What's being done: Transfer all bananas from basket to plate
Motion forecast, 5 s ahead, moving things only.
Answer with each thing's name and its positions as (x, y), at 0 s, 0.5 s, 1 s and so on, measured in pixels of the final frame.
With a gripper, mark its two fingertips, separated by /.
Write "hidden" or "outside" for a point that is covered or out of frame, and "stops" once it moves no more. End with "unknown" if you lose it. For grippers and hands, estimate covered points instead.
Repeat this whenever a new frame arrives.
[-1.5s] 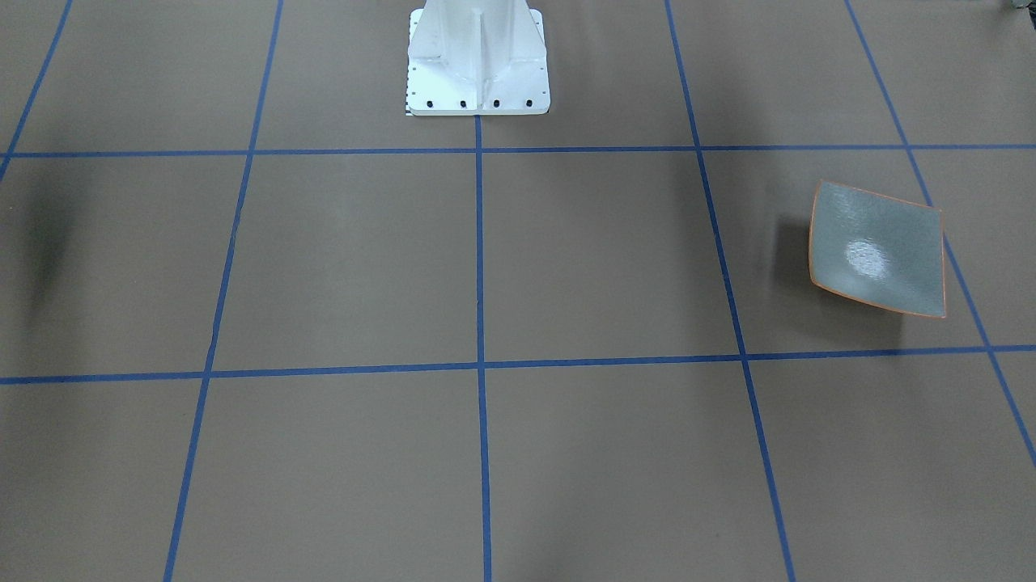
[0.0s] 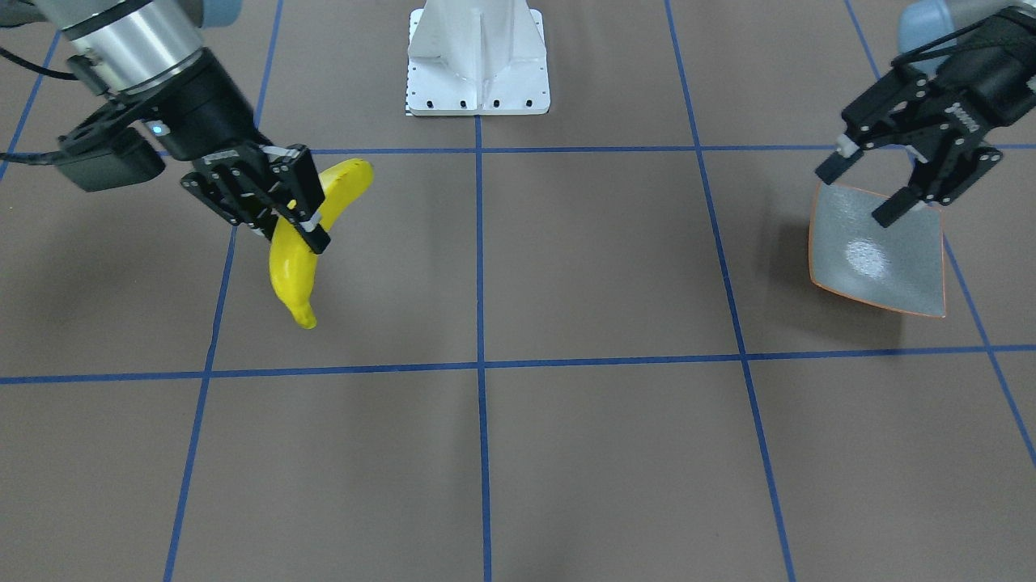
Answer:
yellow banana: (308, 238) (392, 203) (456, 171) (486, 146) (498, 136) (503, 131) (509, 127) (589, 144) (694, 168) (796, 192) (864, 227)
robot's left gripper: (880, 221)/(827, 181) (652, 179)/(598, 123) (583, 141)/(536, 77) (547, 109)/(504, 42) (536, 101)/(496, 37) (513, 77)/(497, 50) (517, 78)/(501, 51) (573, 101)/(557, 79) (688, 136)/(672, 120) (794, 161)/(777, 149) (846, 193)/(827, 184)
robot's right gripper: (312, 249)/(282, 252) (426, 209)/(398, 213) (472, 175)/(444, 183) (503, 141)/(475, 154) (513, 121)/(486, 136) (516, 121)/(488, 136) (520, 100)/(460, 138) (453, 141)/(390, 174) (323, 230)/(258, 247) (194, 277)/(118, 288) (40, 297)/outside

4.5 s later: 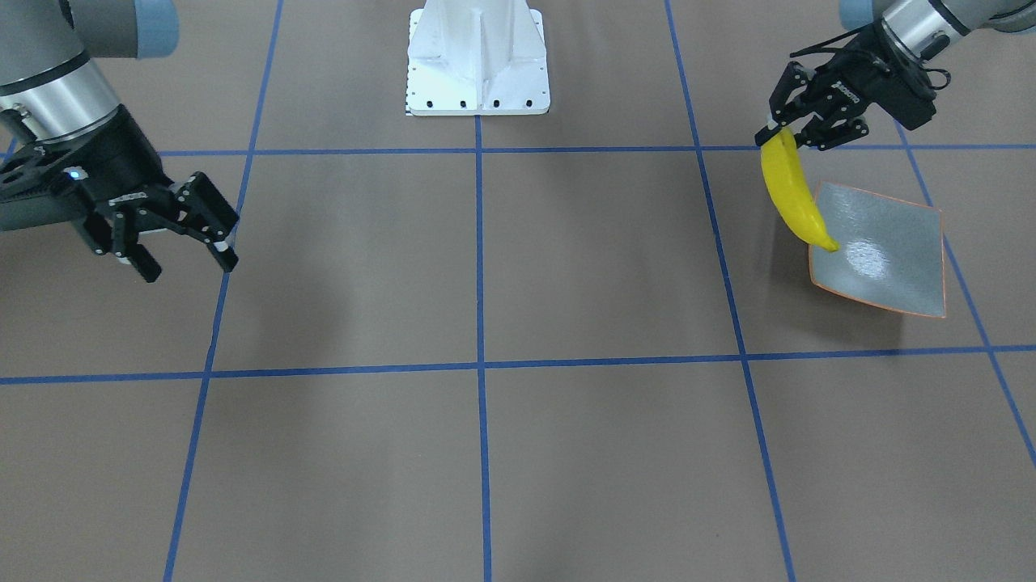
yellow banana: (793, 191) (860, 225) (869, 235) (873, 243) stops
robot's left gripper: (791, 160)/(773, 148) (844, 192)/(825, 183) (867, 215)/(846, 207) (898, 224)/(849, 204) (929, 228)/(876, 200) stops
robot's right gripper: (201, 275)/(126, 286) (47, 297)/outside outside outside outside outside outside outside outside outside outside

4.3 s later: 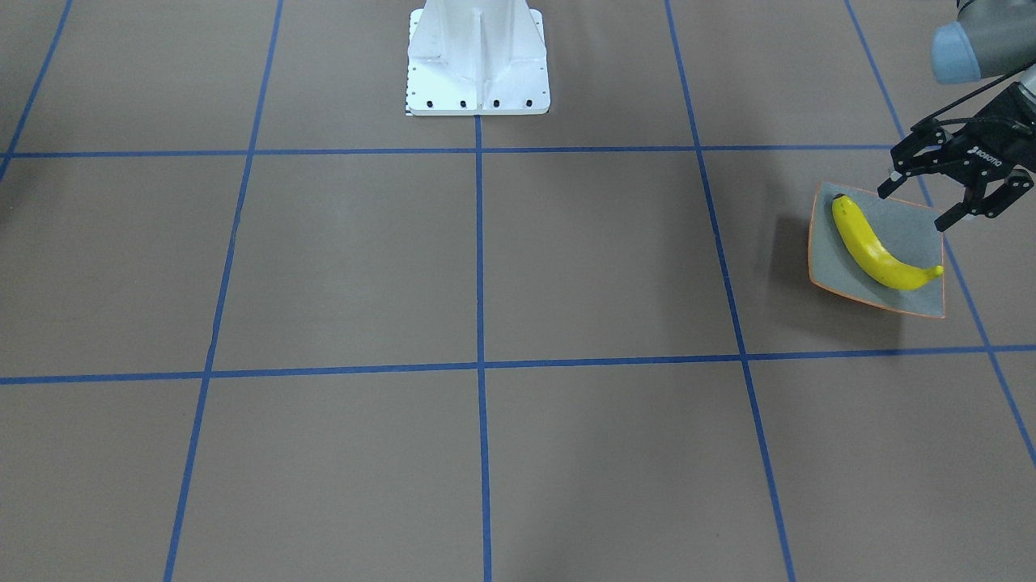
yellow banana: hidden hidden hidden hidden hidden hidden (349, 182) (394, 157) (439, 132) (483, 108) (487, 104)
robot's left gripper: (934, 227)/(881, 196) (932, 227)/(879, 196) (927, 231)/(873, 201) (897, 242)/(844, 209) (773, 237)/(723, 198) (620, 191)/(572, 138) (547, 160)/(502, 99) (517, 129)/(475, 63) (504, 110)/(464, 41) (493, 99)/(456, 37) (477, 85)/(458, 51)
robot's right gripper: outside outside outside outside outside (202, 244)/(174, 255) (355, 181)/(328, 193) (440, 150)/(414, 162) (470, 114)/(445, 129) (490, 99)/(464, 115) (494, 87)/(467, 106)

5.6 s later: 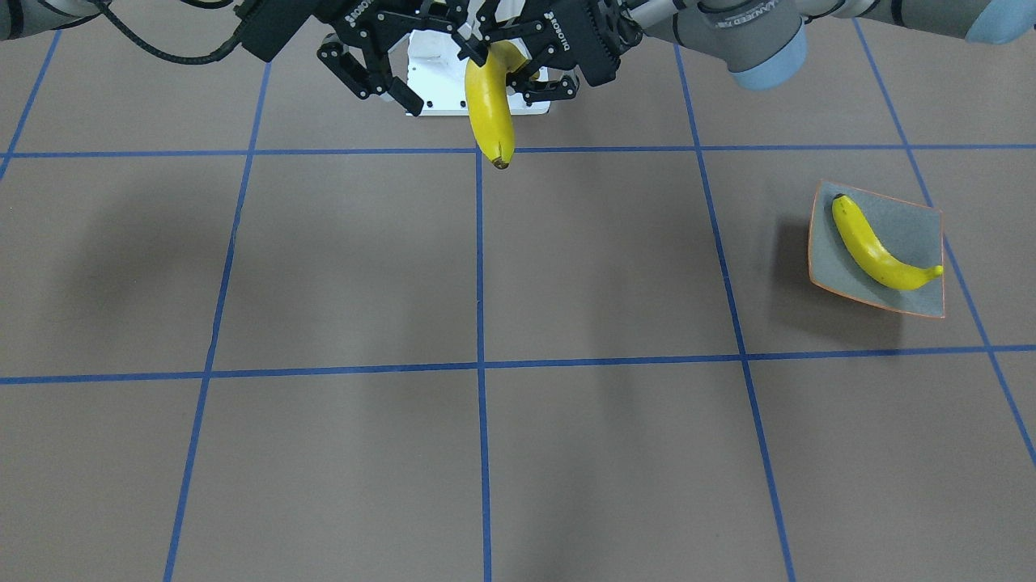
yellow banana: (492, 100) (611, 144) (726, 187) (817, 225) (873, 253) (882, 263) (877, 262) stops
robot's left gripper: (484, 91)/(464, 59) (562, 122)/(544, 97) (701, 170)/(681, 156) (791, 203)/(771, 197) (843, 238)/(819, 236) (861, 249)/(830, 247) (892, 242)/(835, 232) (888, 234)/(831, 216) stops
robot's right gripper: (479, 64)/(420, 110) (386, 158)/(326, 187) (253, 244)/(188, 258) (87, 266)/(10, 280) outside outside outside outside outside outside outside

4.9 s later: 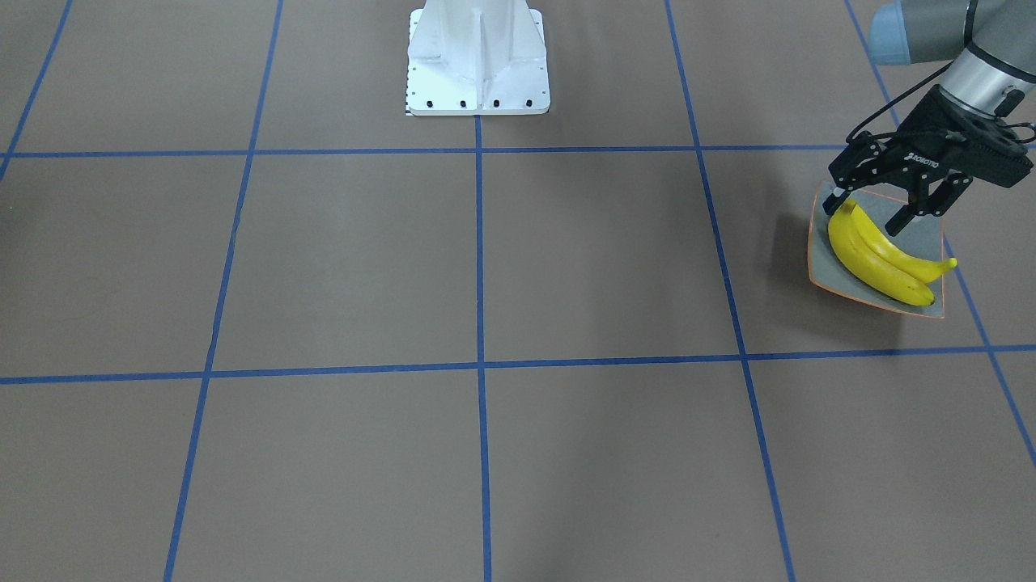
robot's left gripper: (886, 232)/(828, 213) (886, 229)/(828, 209) (885, 229)/(827, 209) (885, 229)/(827, 209) (883, 230)/(825, 209) (881, 229)/(823, 208) (843, 232)/(787, 209) (727, 218)/(676, 188) (647, 197)/(596, 161) (583, 172)/(532, 130) (545, 150)/(493, 103)
robot's right gripper: outside outside outside outside outside outside outside outside outside (28, 283)/(2, 283) (253, 262)/(227, 261)

